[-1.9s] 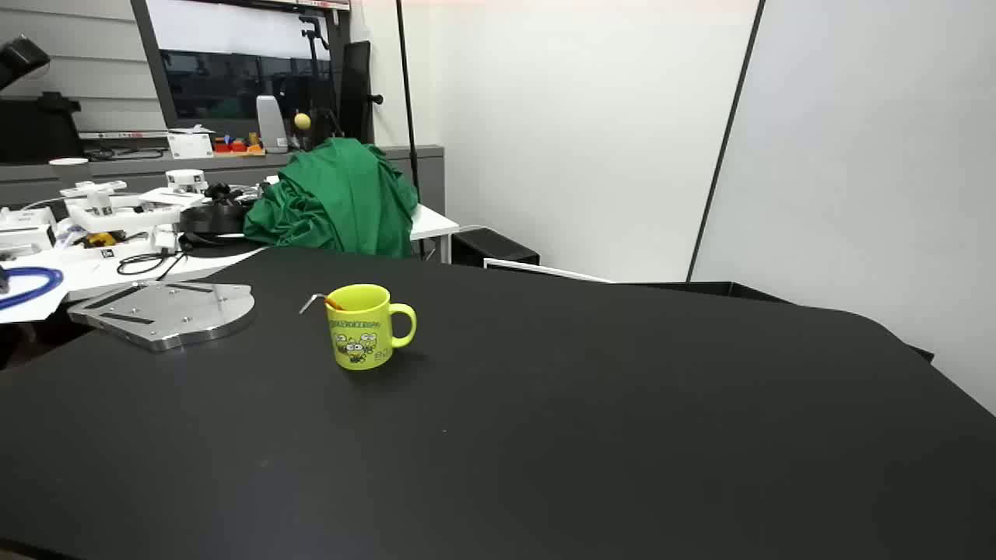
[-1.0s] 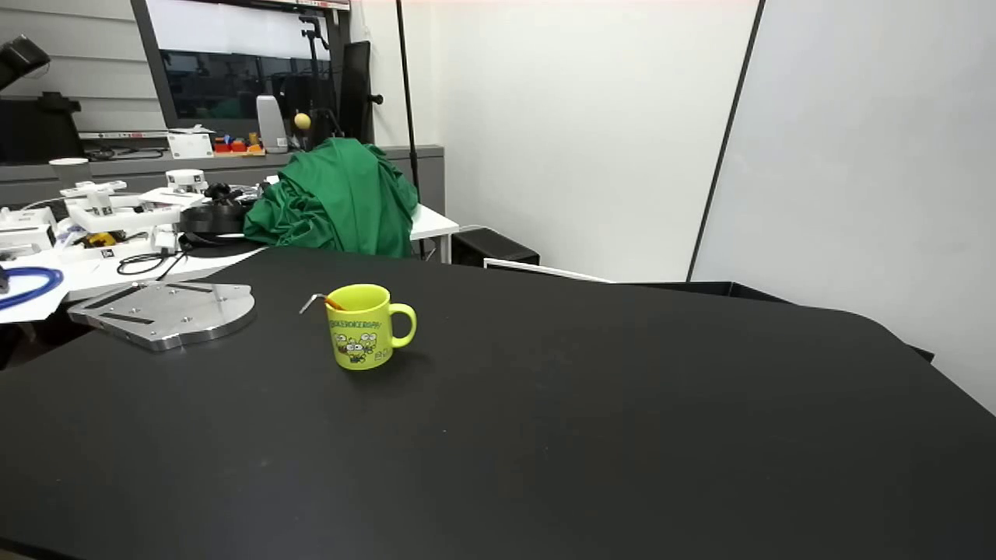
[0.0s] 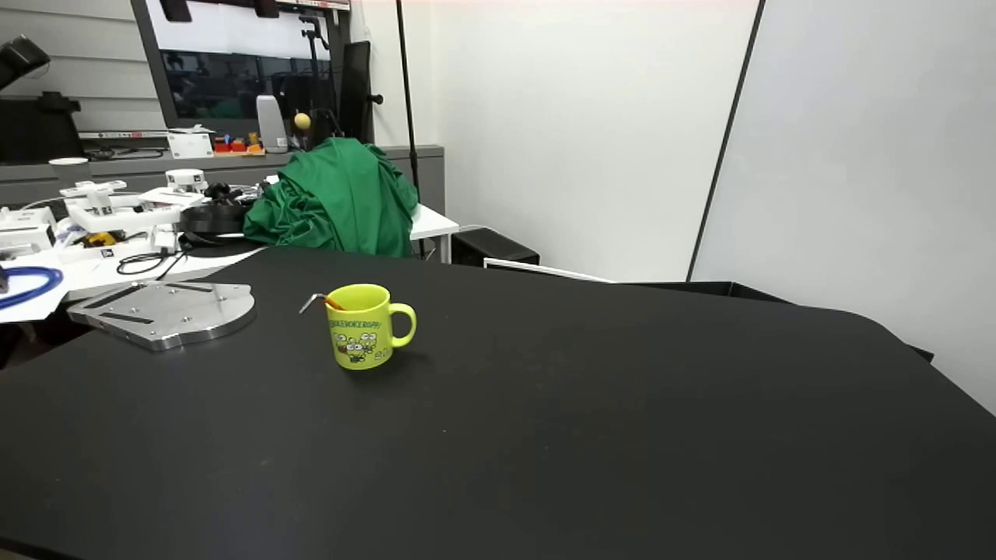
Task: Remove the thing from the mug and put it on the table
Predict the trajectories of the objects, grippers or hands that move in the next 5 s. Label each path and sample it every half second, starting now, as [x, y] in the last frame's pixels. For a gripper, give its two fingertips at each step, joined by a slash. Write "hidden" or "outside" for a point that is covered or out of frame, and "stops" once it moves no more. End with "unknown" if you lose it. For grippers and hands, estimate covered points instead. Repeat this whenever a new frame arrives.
gripper: [267, 16]/[186, 20] [285, 109]/[225, 94] [312, 176]/[263, 155] [325, 204]/[277, 183] [324, 206]/[275, 185] [331, 218]/[284, 198] [349, 246]/[311, 222] [342, 274]/[310, 246] [350, 294]/[319, 265] [339, 306]/[310, 275] [331, 313]/[309, 288]

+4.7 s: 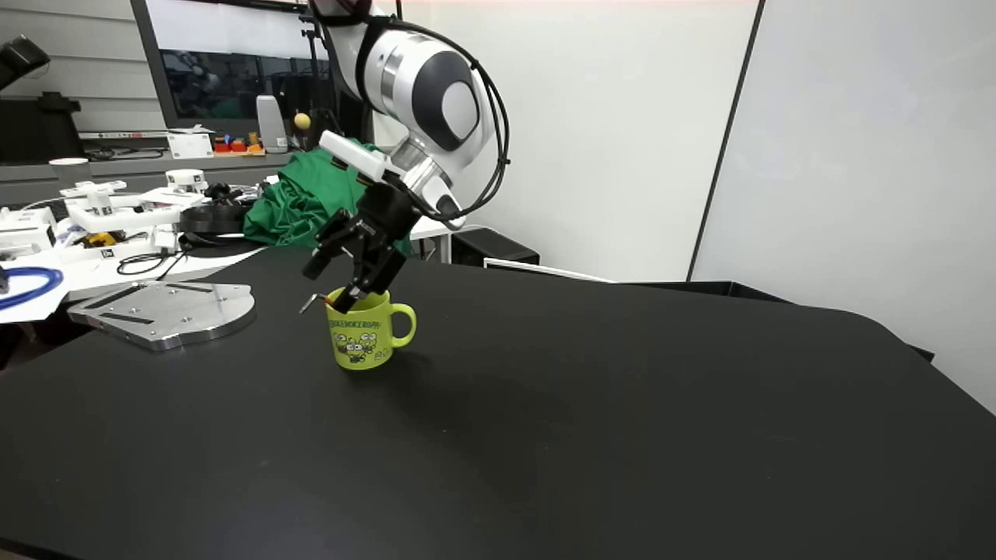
orange hex key: [344, 314] [338, 299] [333, 283] [327, 264] [323, 233] [333, 215] [405, 246] [474, 270] [501, 305] [509, 335] [508, 345]
gripper: [338, 310]/[309, 279] [325, 312]/[309, 294] [314, 305]/[311, 302] [292, 241]/[289, 238] [251, 175]/[248, 171] [302, 209]/[298, 207] [378, 250]/[373, 247] [452, 281]/[447, 278] [478, 324]/[474, 321] [489, 355]/[485, 351] [487, 359]/[483, 356]

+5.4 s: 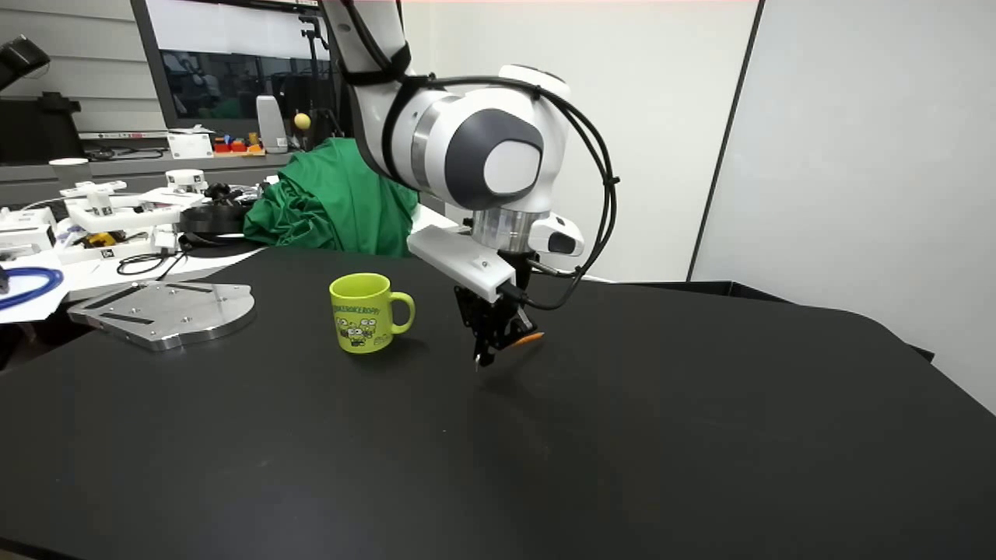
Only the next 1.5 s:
gripper: [486, 362]/[482, 359] [486, 368]/[481, 365] [487, 367]/[468, 353] [488, 321]/[449, 294]

